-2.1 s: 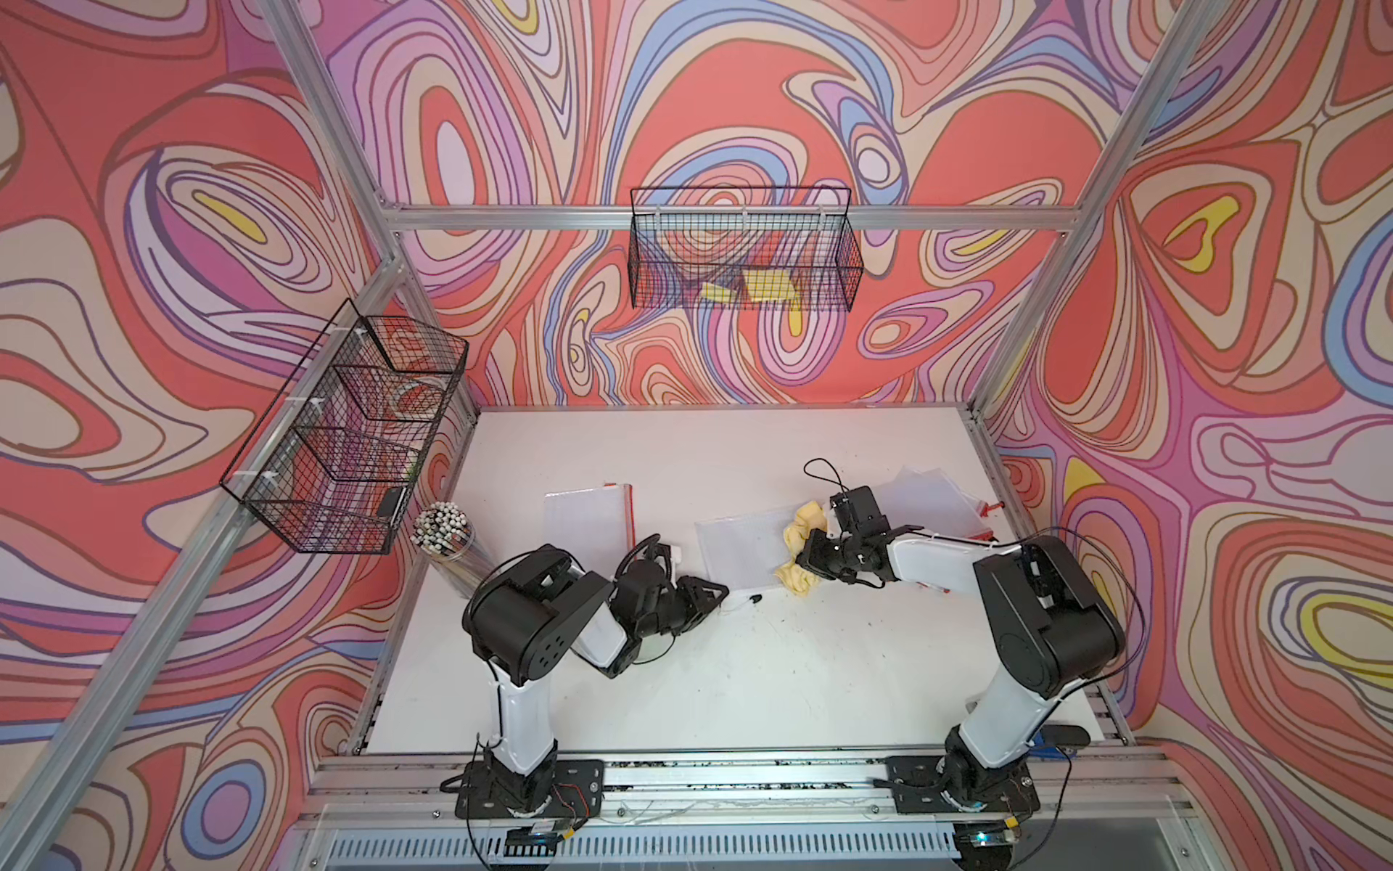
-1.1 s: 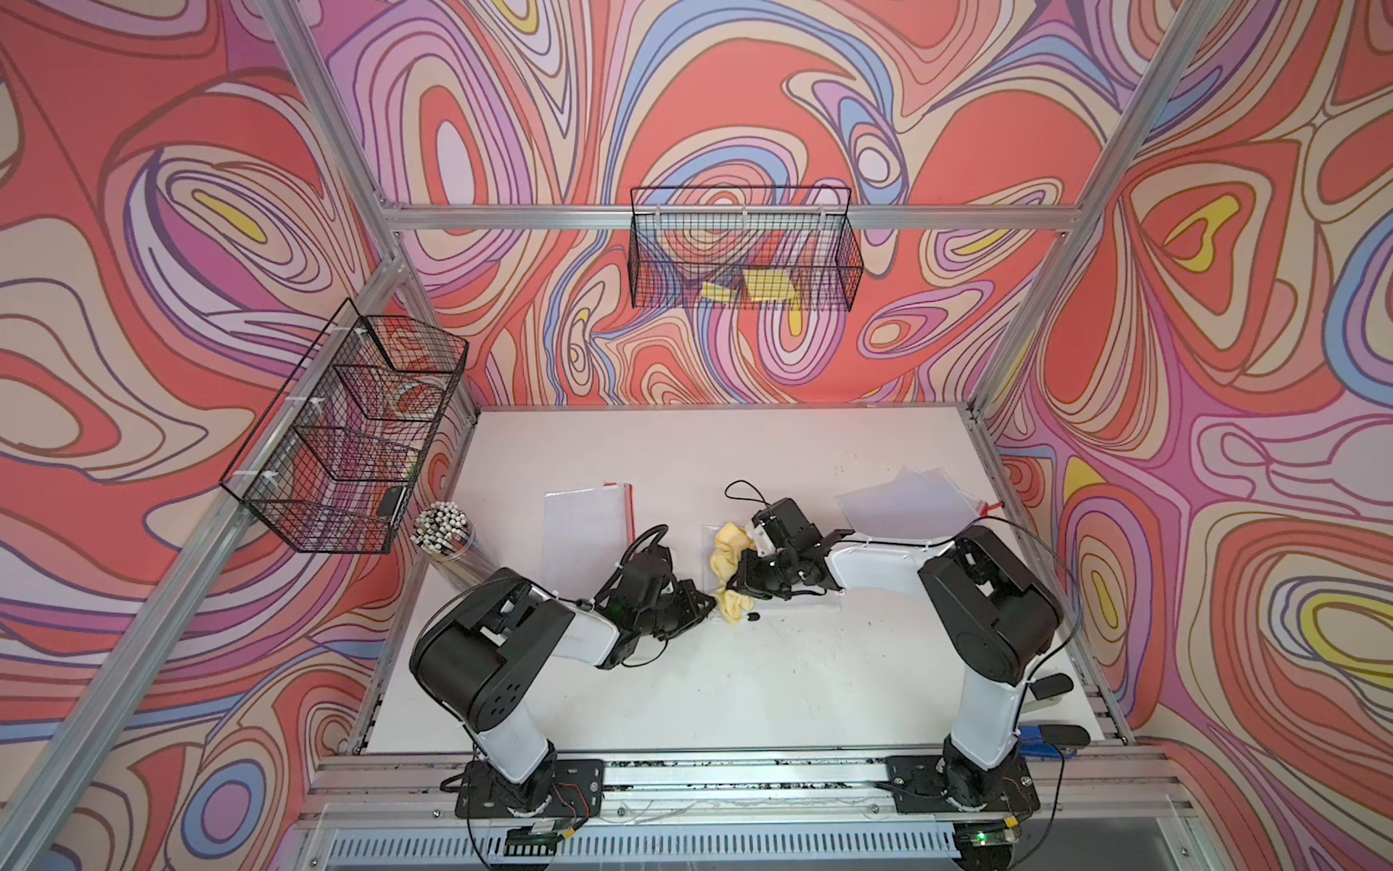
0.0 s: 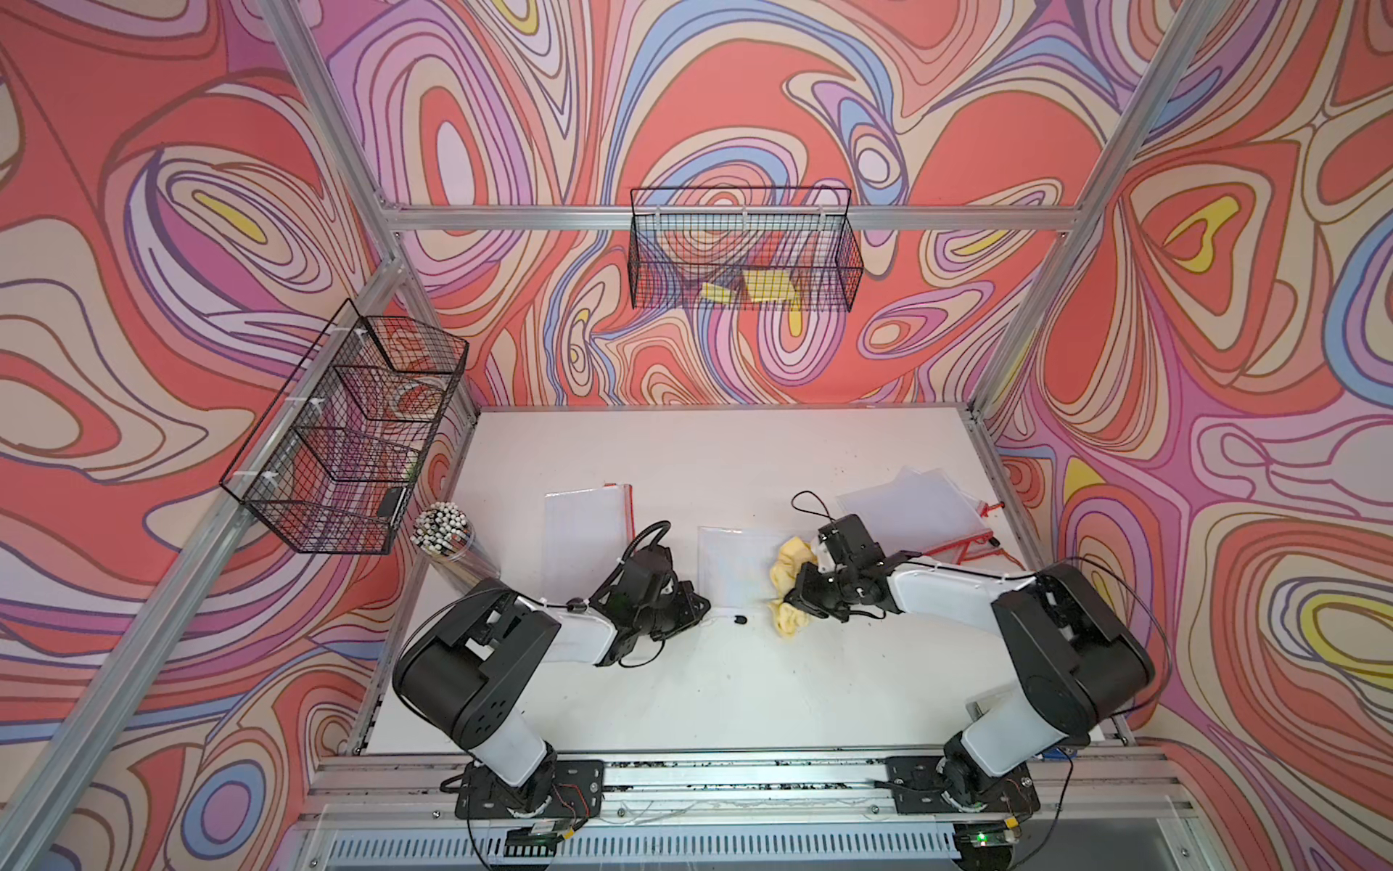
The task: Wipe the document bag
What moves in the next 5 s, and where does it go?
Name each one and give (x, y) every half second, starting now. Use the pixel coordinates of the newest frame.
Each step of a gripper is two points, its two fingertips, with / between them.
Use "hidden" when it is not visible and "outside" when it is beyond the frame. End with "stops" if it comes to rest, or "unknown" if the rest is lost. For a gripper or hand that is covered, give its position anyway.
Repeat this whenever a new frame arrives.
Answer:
yellow cloth: (790, 584) (763, 577) (735, 560) (769, 550) (728, 541) (797, 531) (767, 540) (737, 549) (740, 579) (810, 520) (760, 582)
robot's right gripper: (787, 603)/(788, 603) (738, 587)/(739, 587) (759, 572)/(761, 573) (744, 560)/(746, 560) (738, 553)/(739, 554) (772, 540)/(774, 540) (700, 543)/(702, 543) (742, 523)/(744, 524) (741, 596)/(742, 597) (805, 534)/(807, 534) (751, 601)/(753, 601)

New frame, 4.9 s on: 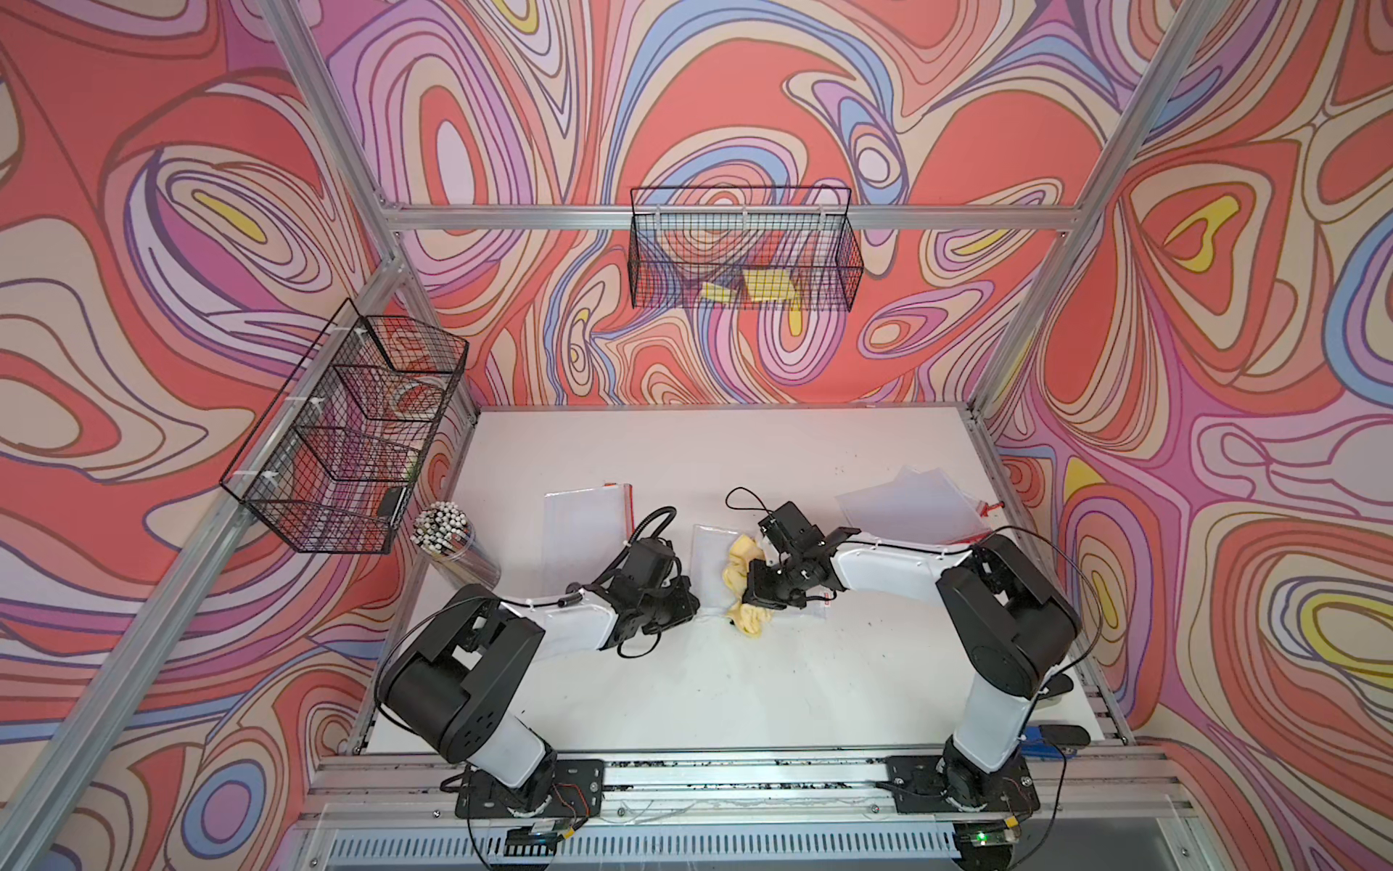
yellow cloth: (747, 586) (816, 566) (829, 579) (834, 581) (845, 575) (842, 557) (780, 523) (752, 555) (744, 555) stops
translucent document bag with white zipper: (755, 571) (755, 575) (675, 533) (588, 544) (619, 549) (697, 568) (720, 575) (718, 575) (713, 573) stops
robot's left gripper: (694, 606)/(697, 605) (691, 608)/(694, 607) (641, 562)/(644, 561) (577, 510)/(581, 510) (701, 549)/(704, 550) (769, 588)/(782, 592) (655, 544)/(702, 538) (635, 623)/(662, 610) (642, 627)/(660, 615) (636, 617)/(649, 608) (639, 609)/(655, 598)
robot's right gripper: (748, 600)/(749, 600) (812, 586)/(814, 586) (829, 596)/(831, 596) (830, 596)/(832, 597) (845, 587)/(847, 587) (851, 571)/(853, 571) (769, 532)/(771, 533) (753, 568)/(754, 568) (745, 566)/(747, 567) stops

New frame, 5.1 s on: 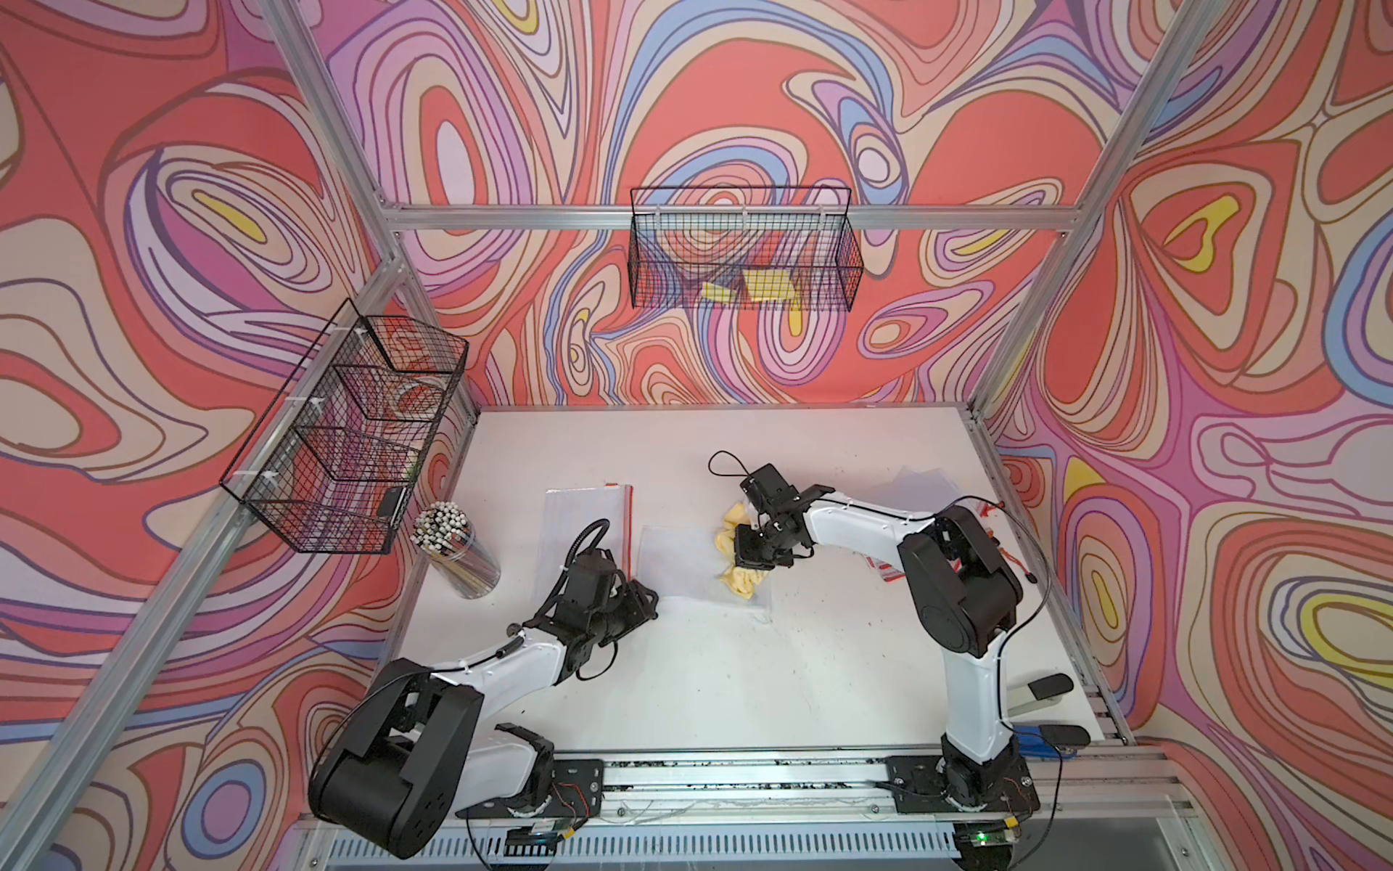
yellow cloth: (738, 551) (736, 551) (731, 550) (727, 549) (724, 547) (723, 547) (723, 547) (728, 546) (749, 544) (710, 566) (701, 575)
translucent document bag with white zipper: (705, 571) (703, 571) (699, 570) (696, 569) (693, 568) (692, 568) (692, 568) (704, 571) (749, 581) (760, 610) (760, 603)
robot's left gripper: (638, 609)/(656, 596) (636, 609)/(665, 589) (644, 609)/(666, 588) (639, 613)/(659, 590) (646, 609)/(660, 586) (657, 615)/(672, 593) (657, 599)/(664, 590) (672, 588)/(673, 587) (710, 586)/(711, 586) (705, 610)/(706, 610) (703, 609)/(704, 609)
robot's right gripper: (740, 565)/(741, 566) (737, 565)/(739, 565) (735, 565)/(737, 565) (728, 564)/(730, 564) (726, 564)/(727, 564) (724, 564)/(726, 564) (724, 564)/(725, 565) (727, 566)/(729, 566) (749, 557)/(751, 557) (710, 578)/(711, 578) (699, 593)/(701, 594)

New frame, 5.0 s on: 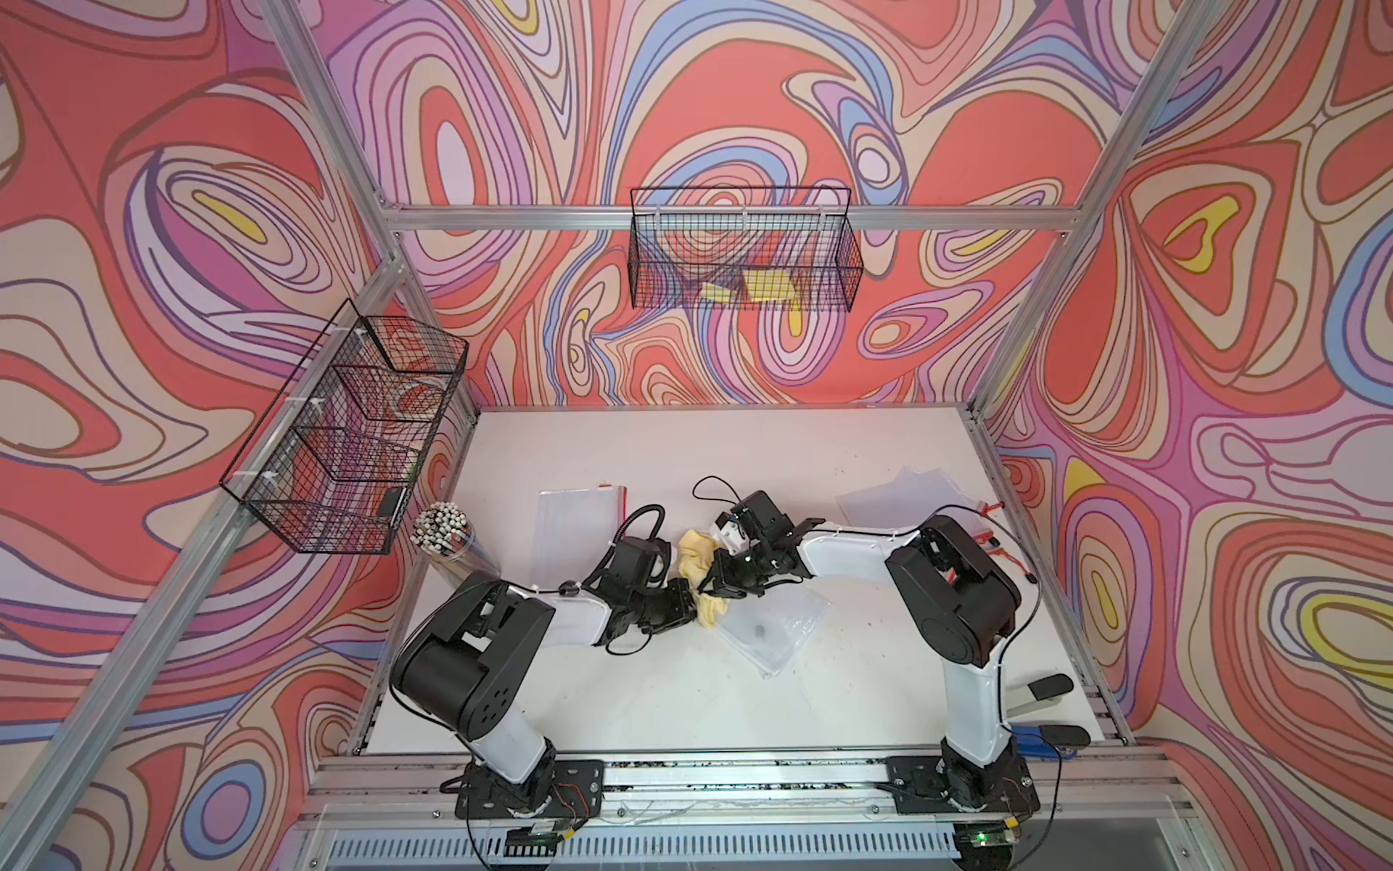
yellow cloth: (701, 575) (760, 538) (716, 543) (722, 541) (745, 550) (726, 572) (749, 574) (745, 582) (715, 600) (725, 608) (749, 613)
robot's right gripper: (699, 593)/(701, 594) (755, 554)/(757, 554) (692, 567)/(694, 568) (761, 530)/(762, 531) (717, 583)/(719, 583) (761, 574)/(763, 574) (736, 595)/(738, 595) (729, 600)/(731, 600) (761, 603)/(763, 603) (711, 632)/(713, 633) (766, 626)/(767, 626)

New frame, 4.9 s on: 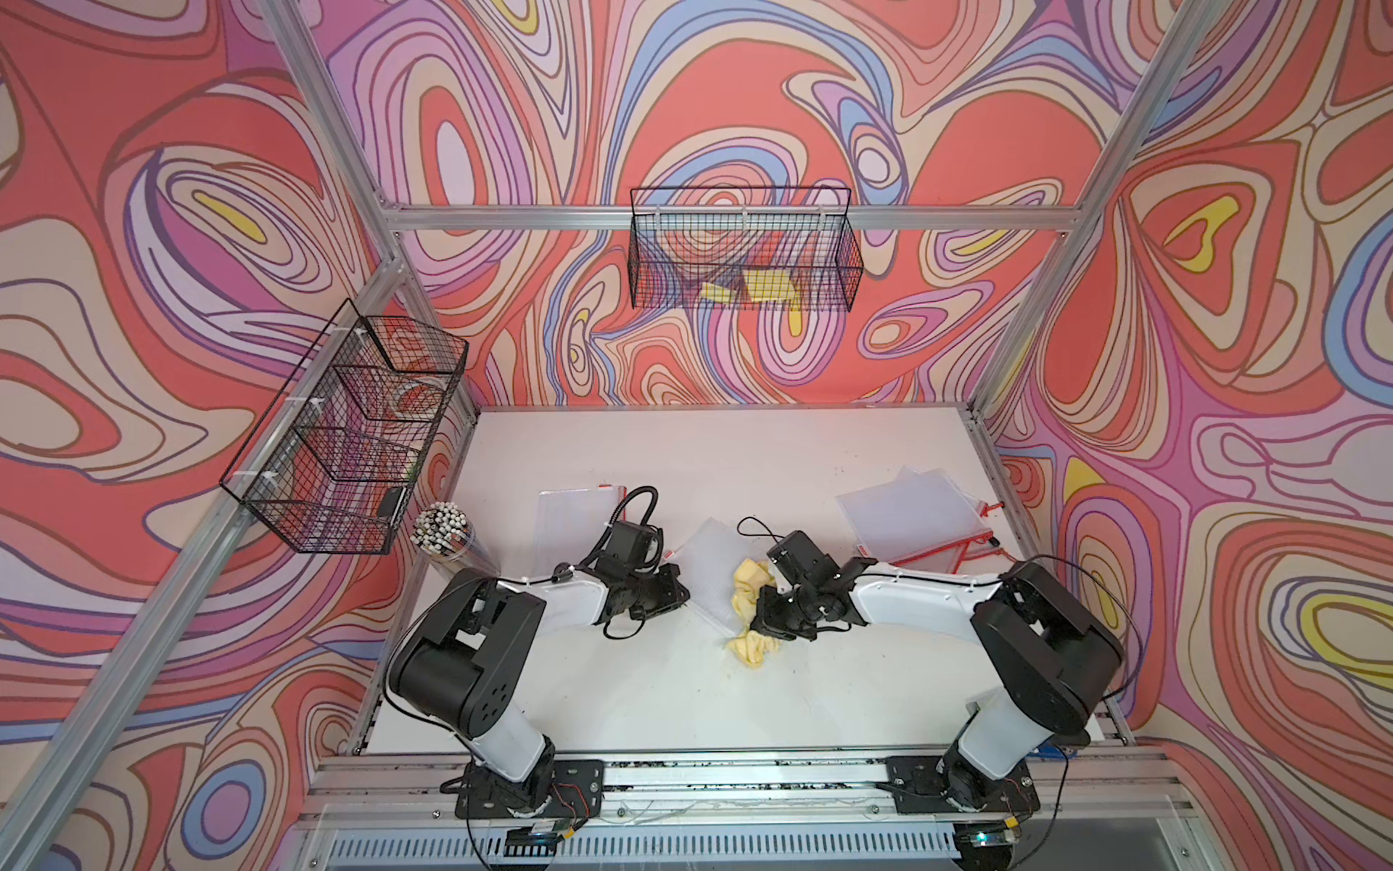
yellow cloth: (751, 612) (740, 618) (773, 577) (803, 571) (786, 549) (868, 479) (921, 474) (916, 476) (896, 481) (871, 486) (843, 489)
translucent document bag with white zipper: (738, 590) (736, 586) (734, 579) (731, 579) (731, 581) (792, 479) (876, 506) (899, 514) (907, 517) stops
robot's left gripper: (686, 595)/(687, 595) (684, 593)/(685, 592) (684, 592)/(685, 592) (684, 593)/(685, 592) (682, 584)/(683, 584) (759, 460)/(761, 460) (862, 446)/(863, 446) (898, 481)/(902, 479) (827, 519)/(869, 517) (674, 512)/(714, 511) (606, 550)/(634, 548)
robot's right gripper: (755, 630)/(757, 631) (742, 636)/(744, 636) (774, 594)/(776, 595) (803, 587)/(805, 588) (787, 559)/(788, 559) (861, 495)/(863, 496) (920, 484)/(921, 486) (930, 496)/(932, 497) (901, 500)/(903, 501) (847, 499)/(849, 500) (831, 503)/(833, 503)

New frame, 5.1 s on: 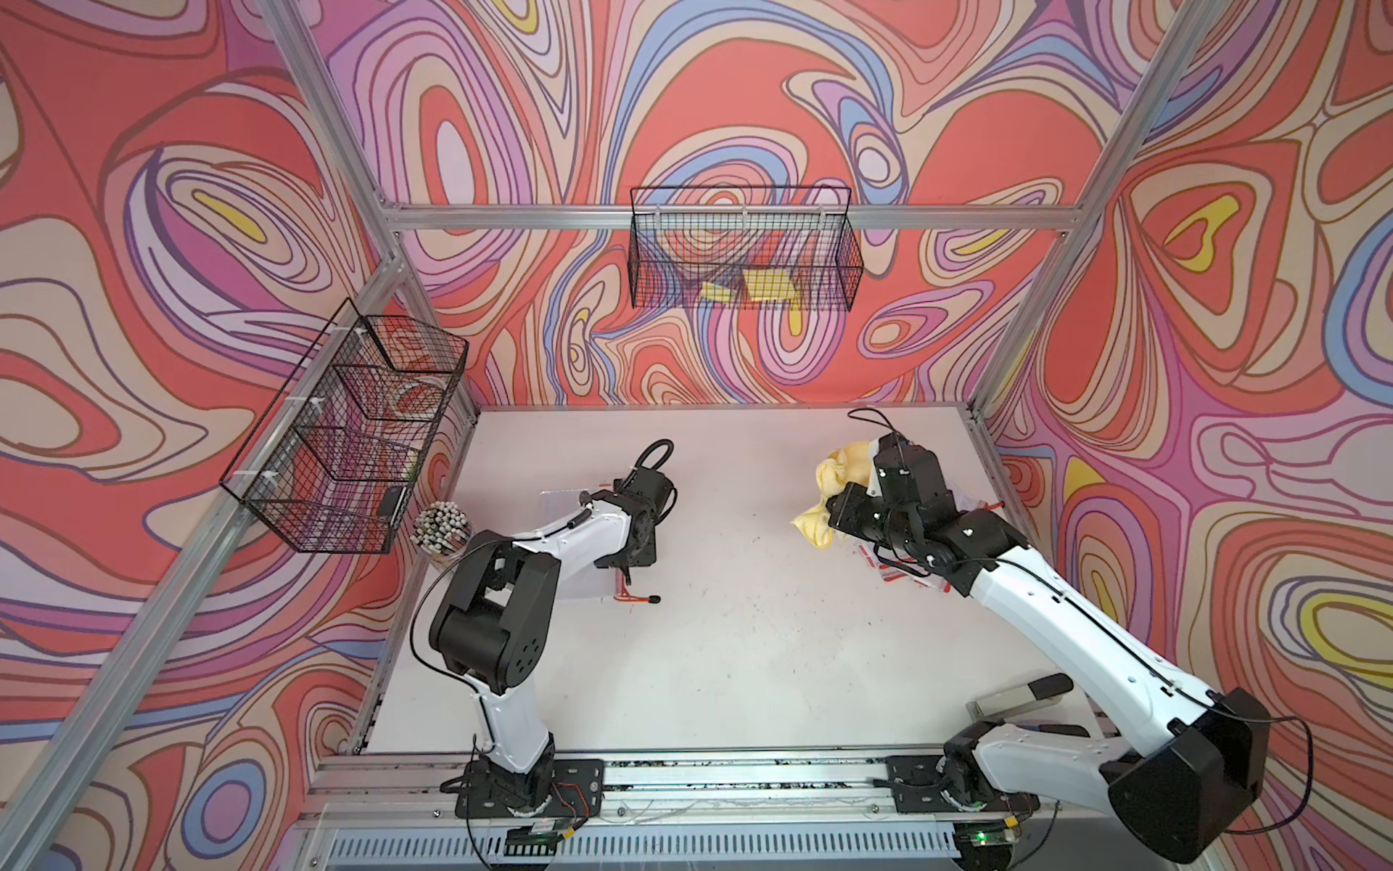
yellow cloth: (836, 490) (829, 497) (828, 499) (843, 503) (829, 501) (728, 555) (715, 560) (711, 560) (724, 565) stops
translucent document bag with red zipper: (579, 542) (579, 542) (591, 539) (693, 494) (734, 560) (724, 582) (723, 580) (724, 577) (736, 580) stops
robot's left gripper: (608, 555)/(634, 553) (616, 551)/(632, 550) (631, 547)/(632, 547) (737, 498)/(737, 497) (704, 562)/(704, 562) (680, 595)/(681, 595) (664, 605)/(689, 594) (675, 602)/(687, 596) (676, 597)/(693, 590) (687, 592)/(697, 587) (697, 589)/(698, 589)
robot's right gripper: (831, 503)/(833, 504) (825, 508)/(827, 508) (825, 508)/(827, 509) (852, 510)/(854, 511) (833, 508)/(834, 508) (727, 564)/(729, 564) (710, 574)/(711, 574) (709, 574)/(710, 574) (728, 580)/(730, 581) stops

